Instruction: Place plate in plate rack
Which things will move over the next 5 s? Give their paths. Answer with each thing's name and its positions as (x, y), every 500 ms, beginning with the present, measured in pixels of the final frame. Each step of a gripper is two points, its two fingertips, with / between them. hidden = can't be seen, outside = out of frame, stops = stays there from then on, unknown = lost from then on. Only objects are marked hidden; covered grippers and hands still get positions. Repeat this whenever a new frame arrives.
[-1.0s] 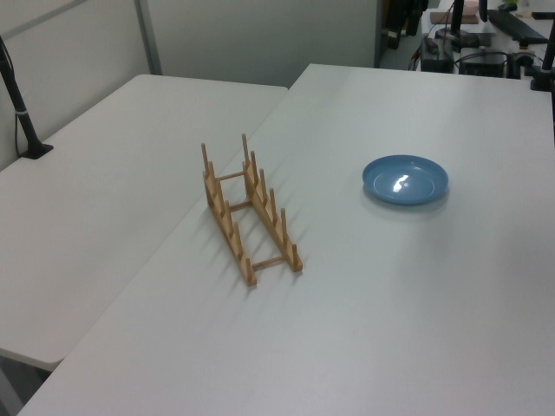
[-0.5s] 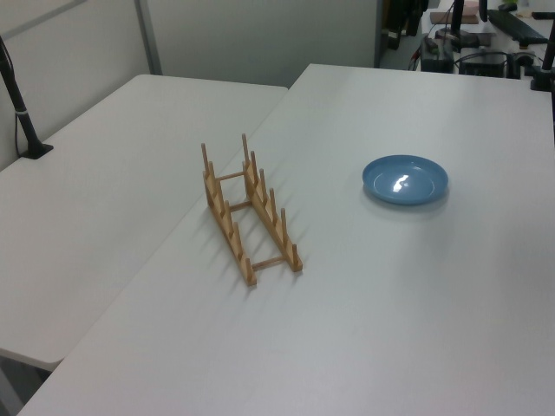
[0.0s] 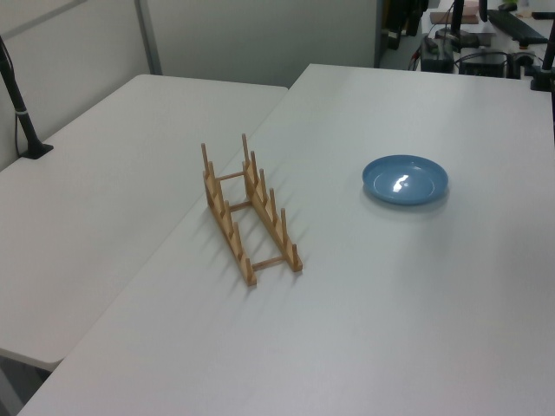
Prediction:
blue plate: (405, 179) (405, 179) (405, 179) (405, 179) (405, 179) (405, 179) (402, 177) (392, 173) (369, 147) (335, 94) (296, 61)
gripper: (409, 35)/(392, 48) (410, 35)/(392, 48) (410, 45)/(407, 60) (414, 82)/(413, 99) (413, 115)/(412, 133) (409, 136)/(408, 155) (409, 151)/(407, 161) (403, 153)/(403, 155) (385, 122)/(384, 123) (357, 66)/(356, 67) (326, 29)/(325, 30)

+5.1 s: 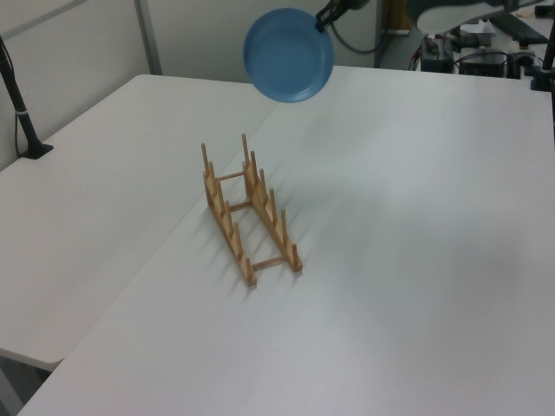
blue plate: (288, 55) (248, 76) (232, 88) (226, 103) (225, 112) (227, 127) (233, 139) stops
gripper: (318, 26)/(317, 28) (284, 51)/(282, 52) (270, 64)/(268, 65) (262, 80)/(261, 81) (261, 85)/(259, 86) (259, 93)/(257, 95) (270, 81)/(247, 102) (283, 59)/(250, 71) (314, 49)/(278, 51) (382, 54)/(342, 59) (422, 52)/(382, 61)

